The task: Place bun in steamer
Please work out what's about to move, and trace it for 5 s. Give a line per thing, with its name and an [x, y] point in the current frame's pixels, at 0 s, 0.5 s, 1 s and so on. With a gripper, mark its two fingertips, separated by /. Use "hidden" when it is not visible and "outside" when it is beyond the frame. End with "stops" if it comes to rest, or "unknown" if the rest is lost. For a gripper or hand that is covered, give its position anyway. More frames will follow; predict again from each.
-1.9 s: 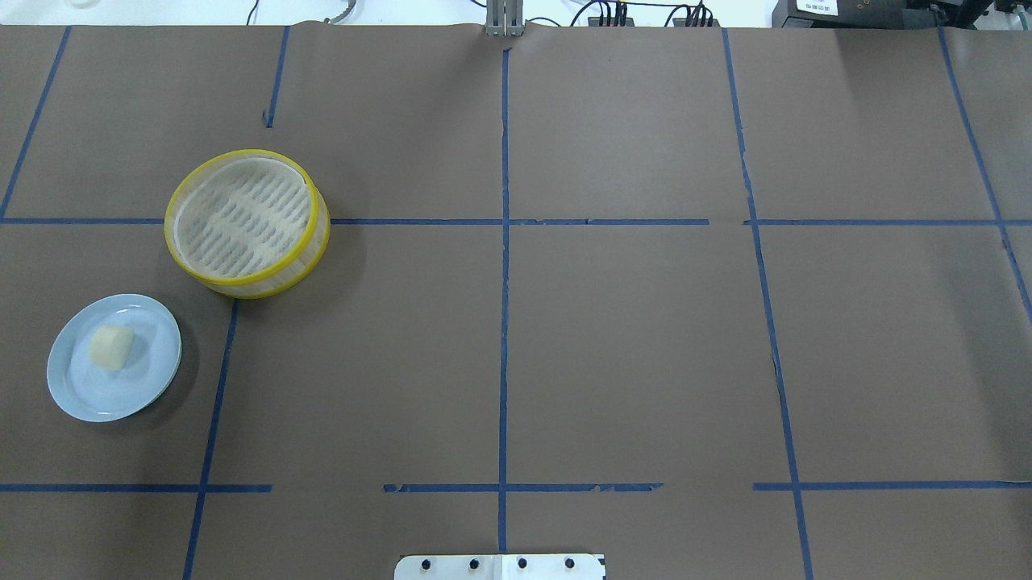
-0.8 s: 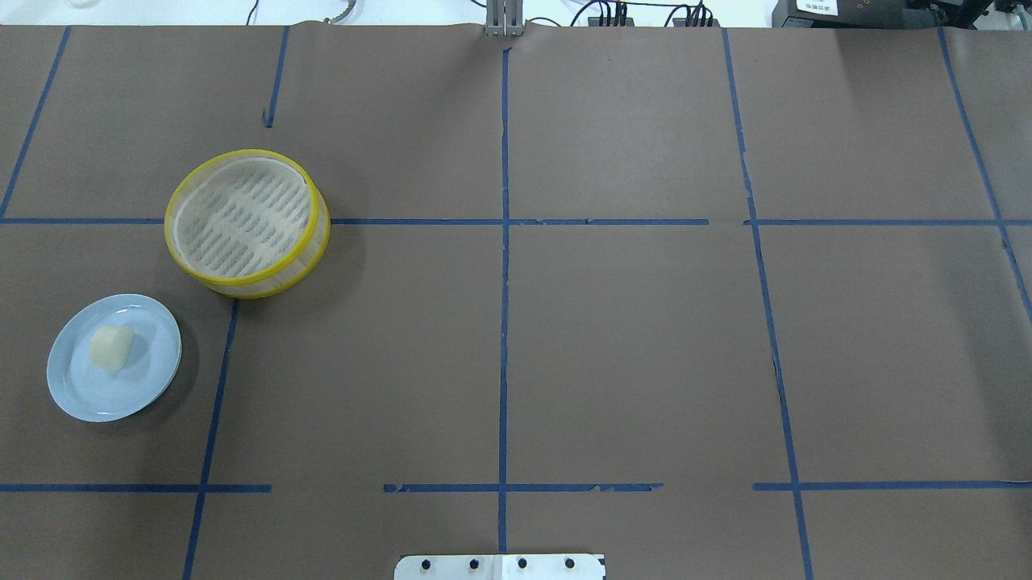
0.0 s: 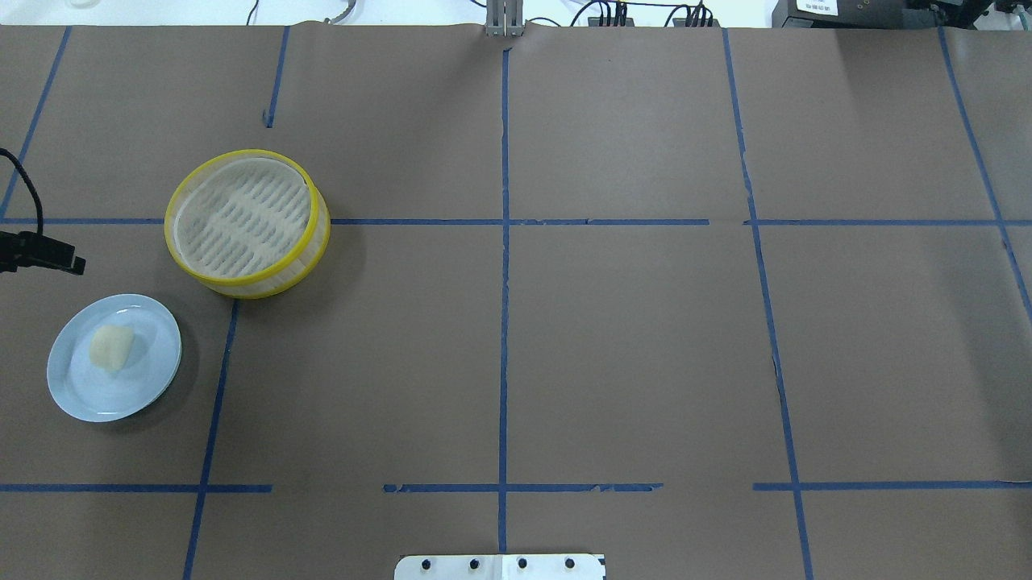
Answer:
white bun: [110, 346] [110, 346] [110, 346] [110, 346] [110, 346] [111, 345] [115, 342] [119, 336] [139, 276] [178, 236] [210, 209]
robot's left gripper: [18, 264]/[79, 267] [75, 316]/[137, 319] [86, 333]/[141, 335] [89, 337]/[139, 339] [90, 340]/[135, 342] [93, 342]/[132, 343] [99, 343]/[129, 343] [114, 330]/[137, 331] [135, 267]/[156, 267] [166, 214]/[187, 213] [214, 215]/[234, 214]

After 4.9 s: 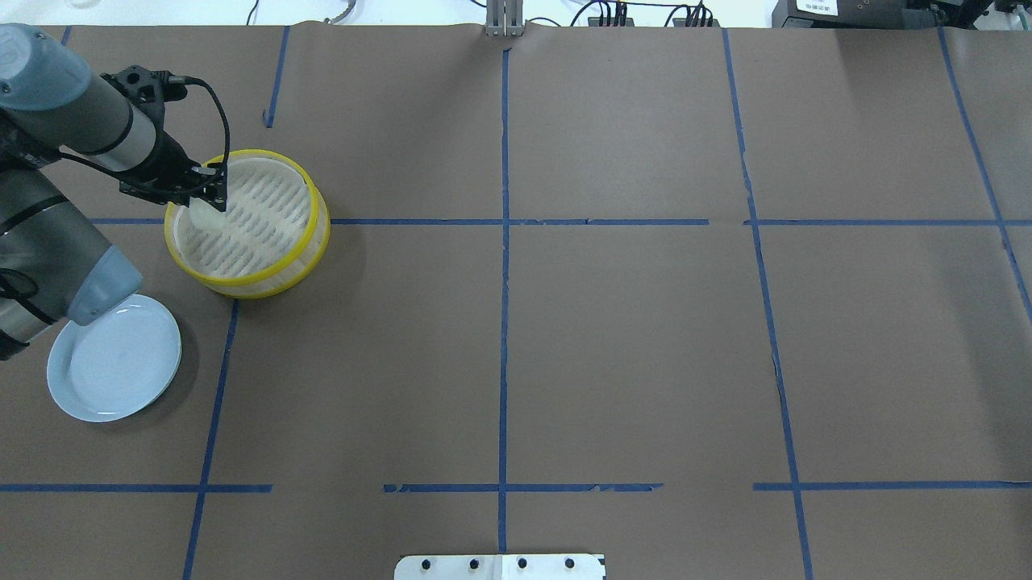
white bun: [206, 206] [220, 218] [233, 229] [246, 241] stops
robot's left gripper: [201, 208]/[222, 207] [232, 235]/[253, 234] [235, 241]/[262, 239] [204, 217]/[262, 215] [79, 137]/[140, 139] outside outside outside outside outside outside

